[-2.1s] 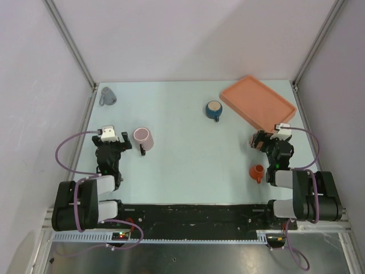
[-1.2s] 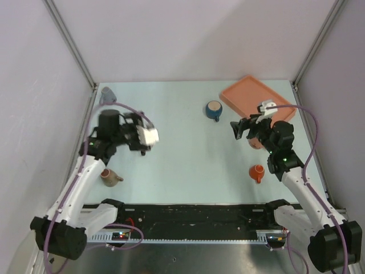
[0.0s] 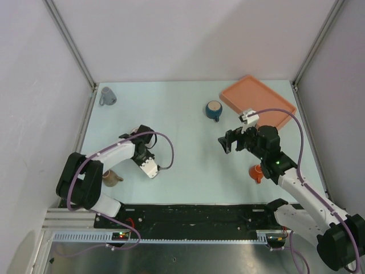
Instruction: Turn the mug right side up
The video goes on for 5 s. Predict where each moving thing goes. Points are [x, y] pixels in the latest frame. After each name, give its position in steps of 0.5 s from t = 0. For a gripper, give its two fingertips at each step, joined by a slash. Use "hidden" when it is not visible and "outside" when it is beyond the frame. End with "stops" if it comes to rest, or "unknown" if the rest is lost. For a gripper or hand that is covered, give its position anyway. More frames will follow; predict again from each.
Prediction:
pink mug with black handle: [142, 138] [148, 122] [168, 101] [182, 112] [184, 112] [218, 99] [270, 91] [282, 103] stops
robot's left gripper: [138, 151]/[135, 154] [149, 141]/[149, 141] [175, 120]/[175, 120] [186, 128]/[186, 128] [187, 130]/[187, 130] [179, 106]/[182, 131] [165, 120]/[173, 142] [154, 126]/[164, 145] [144, 135]/[148, 156] [128, 160]/[125, 178] [122, 173]/[120, 187]
robot's right gripper: [219, 139]/[235, 130] [218, 138]/[235, 130] [210, 117]/[224, 115] [200, 110]/[210, 112] [177, 116]/[179, 116] [211, 106]/[213, 107] [290, 89]/[293, 90] [289, 108]/[292, 109] [285, 105]/[302, 111] [286, 84]/[308, 91] [247, 104]/[267, 107]

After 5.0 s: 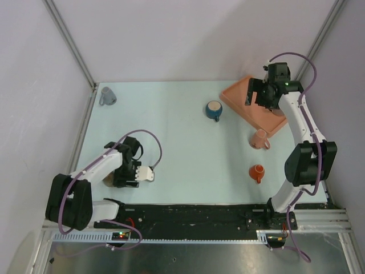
brown mug: [110, 178] [115, 167] [142, 121] [163, 110] [165, 110] [210, 96] [261, 108] [276, 117] stops
robot's left gripper: [121, 174]/[119, 187] [121, 170]/[121, 170] [153, 110]/[153, 110] [172, 103]/[172, 103] [174, 103]/[174, 104] [160, 87]/[170, 110] [154, 101]/[165, 122] [153, 102]/[163, 124] [131, 102]/[149, 111] [91, 89]/[108, 94] [92, 94]/[103, 100]
robot's right gripper: [247, 103]/[266, 107] [242, 101]/[260, 104] [214, 100]/[227, 100] [183, 102]/[185, 98] [167, 112]/[167, 112] [214, 100]/[214, 100] [274, 117]/[275, 117] [281, 122]/[282, 123] [274, 120]/[288, 124] [272, 110]/[292, 115] [262, 111]/[284, 114]

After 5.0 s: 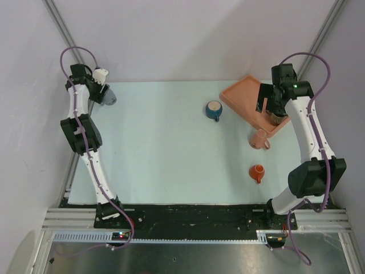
grey mug: [108, 96] [108, 96] [111, 97] [122, 93] [142, 81] [162, 69] [171, 66] [202, 70] [238, 84] [256, 107] [257, 107]
robot's left gripper: [92, 95]/[103, 101] [98, 103]/[105, 109] [102, 100]/[102, 100] [113, 105]/[113, 105] [145, 86]/[145, 86] [163, 72]/[163, 72] [165, 76]/[166, 76] [158, 70]/[171, 80] [139, 82]/[155, 91] [138, 91]/[154, 99] [141, 97]/[156, 105]
robot's right gripper: [262, 111]/[285, 114] [267, 115]/[290, 119] [273, 119]/[298, 124] [254, 114]/[278, 115] [184, 98]/[198, 102] [178, 67]/[180, 75] [177, 66]/[176, 70] [180, 70]/[180, 70] [238, 88]/[239, 88] [251, 109]/[251, 108] [248, 110]/[259, 110]

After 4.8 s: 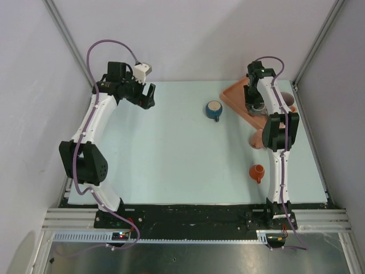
round blue mug: [214, 110] [214, 110] [214, 110] [214, 110] [215, 108] [211, 103] [192, 87] [182, 85] [176, 87] [170, 90] [165, 106]
robot's left gripper: [139, 95]/[154, 104] [143, 96]/[157, 105] [140, 103]/[155, 111] [136, 103]/[152, 110] [136, 103]/[152, 109] [139, 107]/[148, 123] [154, 97]/[153, 121] [164, 74]/[162, 91] [169, 75]/[167, 86] [167, 79]/[166, 83] [165, 91]/[165, 91]
robot's right gripper: [249, 110]/[254, 110] [242, 106]/[261, 105] [209, 113]/[222, 109] [214, 118]/[221, 117] [220, 116]/[221, 116] [214, 116]/[216, 116] [191, 106]/[192, 106] [183, 104]/[184, 104] [176, 107]/[177, 107] [169, 109]/[170, 110] [169, 103]/[178, 105]

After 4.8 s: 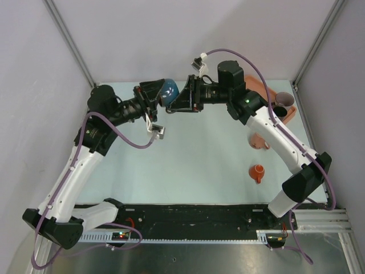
round blue mug: [168, 93] [161, 126] [159, 125] [159, 123] [163, 124] [189, 106] [223, 87] [238, 88] [239, 91] [241, 95] [241, 96]
robot's left gripper: [166, 82]/[166, 85] [159, 115]/[159, 115] [147, 127]/[147, 127] [149, 123]/[149, 123] [150, 122]/[150, 122] [130, 98]/[152, 99] [120, 108]/[142, 109] [117, 108]/[138, 109] [118, 107]/[139, 107] [119, 106]/[140, 107] [130, 111]/[149, 118]
robot's right gripper: [168, 107]/[172, 108] [173, 104]/[187, 107] [169, 125]/[187, 122] [156, 124]/[173, 120] [166, 123]/[168, 122] [197, 108]/[199, 108] [235, 88]/[237, 89] [245, 91]/[246, 91] [246, 96]/[251, 97] [240, 81]/[257, 82] [245, 101]/[265, 95]

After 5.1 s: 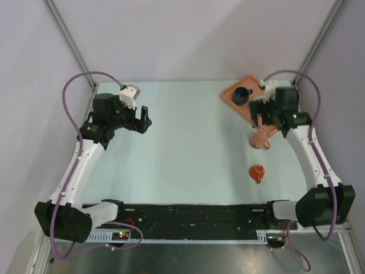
salmon patterned mug: [259, 140] [259, 140] [258, 138] [223, 120] [177, 117] [170, 108] [170, 104] [179, 88] [180, 94] [171, 101] [170, 102]
robot's left gripper: [133, 114]/[151, 122] [137, 112]/[154, 122] [137, 114]/[154, 124] [146, 116]/[160, 127] [163, 103]/[167, 118] [162, 94]/[164, 104] [164, 92]/[166, 104] [170, 102]/[167, 116] [161, 98]/[161, 114] [170, 99]/[169, 110] [170, 111]/[170, 113]
robot's right gripper: [252, 120]/[273, 114] [261, 150]/[274, 145] [263, 147]/[264, 146] [231, 129]/[233, 128] [177, 121]/[178, 118] [170, 112]/[171, 109] [171, 107]/[172, 104] [180, 91]/[181, 88] [183, 98]/[184, 95] [170, 104]/[170, 101] [175, 123]/[181, 101]

